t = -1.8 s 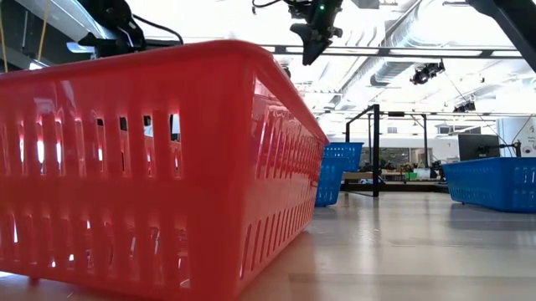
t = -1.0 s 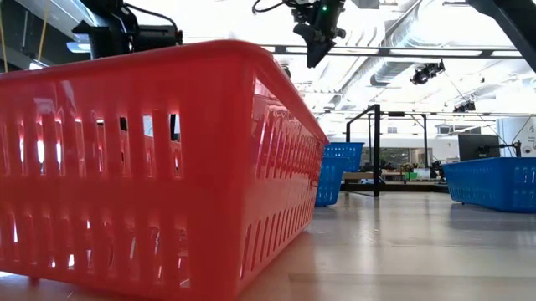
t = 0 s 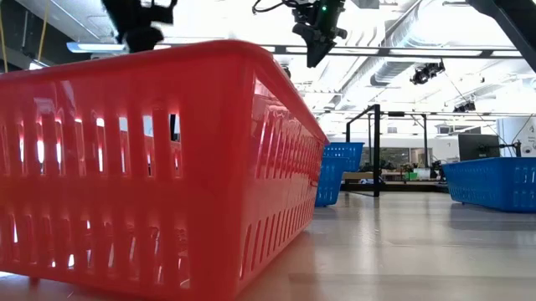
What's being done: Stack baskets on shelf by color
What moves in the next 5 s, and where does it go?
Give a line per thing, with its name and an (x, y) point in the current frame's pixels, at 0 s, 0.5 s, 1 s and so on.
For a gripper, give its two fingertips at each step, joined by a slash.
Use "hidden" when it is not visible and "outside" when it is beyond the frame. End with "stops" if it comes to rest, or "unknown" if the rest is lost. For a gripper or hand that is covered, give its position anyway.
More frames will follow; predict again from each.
robot's left gripper: (153, 68)/(153, 68) (192, 34)/(192, 34) (212, 63)/(212, 63) (206, 87)/(206, 87) (202, 103)/(202, 103) (203, 110)/(203, 110) (203, 121)/(203, 121) (205, 122)/(203, 123) (212, 104)/(210, 106) (210, 66)/(209, 63) (188, 65)/(188, 61)
robot's right gripper: (309, 68)/(312, 67) (314, 67)/(318, 66) (314, 67)/(318, 66) (314, 67)/(318, 66) (314, 67)/(318, 66) (314, 67)/(317, 66) (314, 67)/(317, 66) (314, 67)/(317, 66) (313, 69)/(317, 69) (312, 59)/(316, 60) (327, 58)/(331, 62)

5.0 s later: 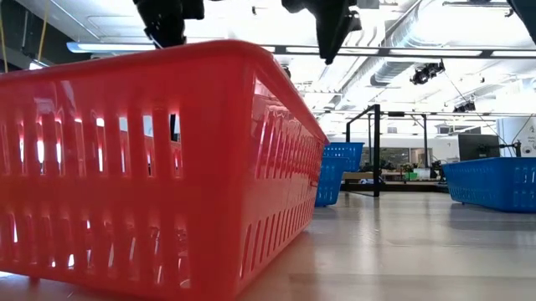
yellow plastic basket: hidden hidden hidden hidden hidden hidden hidden hidden (394, 75) (345, 82) (296, 89)
robot's right gripper: (327, 58)/(331, 62) (426, 30)/(425, 37) outside outside outside outside outside outside outside (276, 19)/(276, 19) (272, 63)/(272, 63)

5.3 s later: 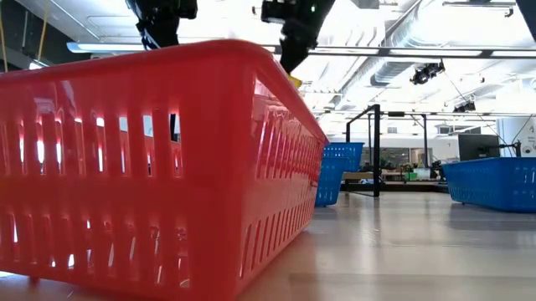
robot's left gripper: (180, 63)/(182, 58) (180, 64)/(182, 59) (179, 64)/(182, 59) (179, 64)/(182, 59) (179, 64)/(182, 59) (180, 64)/(182, 59) (183, 64)/(180, 59) (200, 68)/(192, 65) (226, 81)/(215, 82) (246, 117)/(233, 122) (255, 147)/(242, 155)
robot's right gripper: (278, 82)/(278, 82) (280, 115)/(280, 115) (283, 128)/(283, 128) (283, 130)/(283, 130) (285, 131)/(285, 130) (286, 118)/(287, 117) (300, 90)/(305, 90) (304, 63)/(312, 65) (307, 50)/(316, 53) (309, 57)/(317, 59) (309, 57)/(317, 59)

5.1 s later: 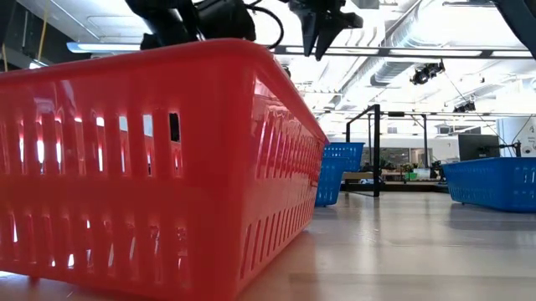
blue plastic basket: (308, 181) (300, 171) hidden hidden (237, 53) (236, 35) (238, 18) (243, 16) (254, 24) (286, 54) (318, 83)
robot's left gripper: (258, 148)/(246, 156) (247, 170)/(243, 173) (228, 167)/(228, 167) (207, 115)/(207, 115) (195, 77)/(195, 77) (205, 26)/(205, 26) (208, 8)/(208, 8) (210, 4)/(210, 4) (219, 12)/(211, 13) (222, 22)/(212, 26) (222, 28)/(215, 32)
robot's right gripper: (308, 56)/(317, 59) (308, 54)/(316, 58) (308, 51)/(316, 56) (308, 30)/(312, 39) outside outside outside outside (283, 1)/(283, 1) (298, 19)/(298, 19) (329, 67)/(329, 67)

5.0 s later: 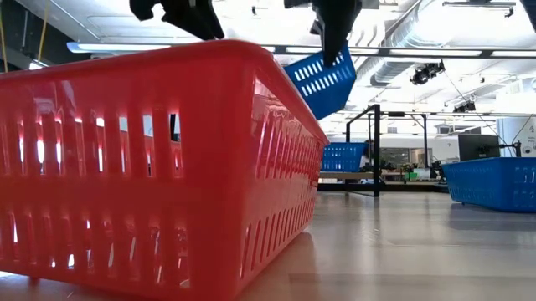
blue plastic basket: (318, 83) (326, 83) (332, 110) (333, 120) (334, 131) (335, 137) (336, 144) (337, 154) stops
robot's left gripper: (222, 28)/(215, 32) (221, 39)/(216, 42) (223, 40)/(220, 43) (221, 41)/(220, 43) (221, 41)/(220, 43) (220, 41)/(220, 43) (220, 42)/(220, 43) (224, 40)/(226, 34) (216, 13)/outside outside outside
robot's right gripper: (329, 67)/(329, 67) (334, 74)/(334, 74) (339, 108)/(339, 108) (341, 118)/(341, 118) (341, 129)/(341, 129) (341, 133)/(341, 133) (341, 131)/(340, 128) (342, 108)/(344, 108) (329, 77)/(333, 80) (328, 66)/(333, 72) (328, 65)/(334, 71)

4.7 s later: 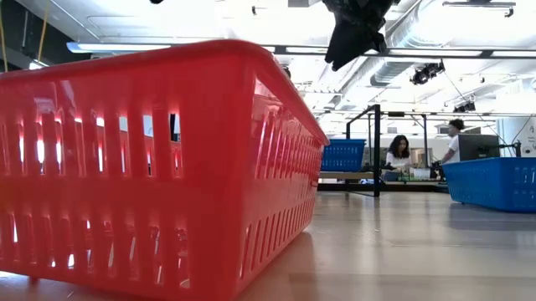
red plastic basket: (151, 167) (151, 167) (151, 167) (151, 167) (151, 167) (148, 169) (193, 128) (222, 74) (223, 60) (216, 80) (211, 94)
robot's left gripper: outside outside outside (63, 4)/outside (77, 14)/outside (69, 101)/outside (96, 62)/(93, 60) (187, 13)/(187, 13) (191, 23)/(191, 23) (191, 58)/(191, 58) (196, 80)/(196, 80)
robot's right gripper: (328, 64)/(333, 70) (328, 66)/(335, 71) (328, 67)/(335, 72) (328, 67)/(335, 72) (329, 67)/(335, 72) (329, 67)/(335, 72) (329, 67)/(335, 72) (335, 71)/(341, 75) (338, 73)/(344, 76) (339, 78)/(345, 81) (341, 81)/(347, 83)

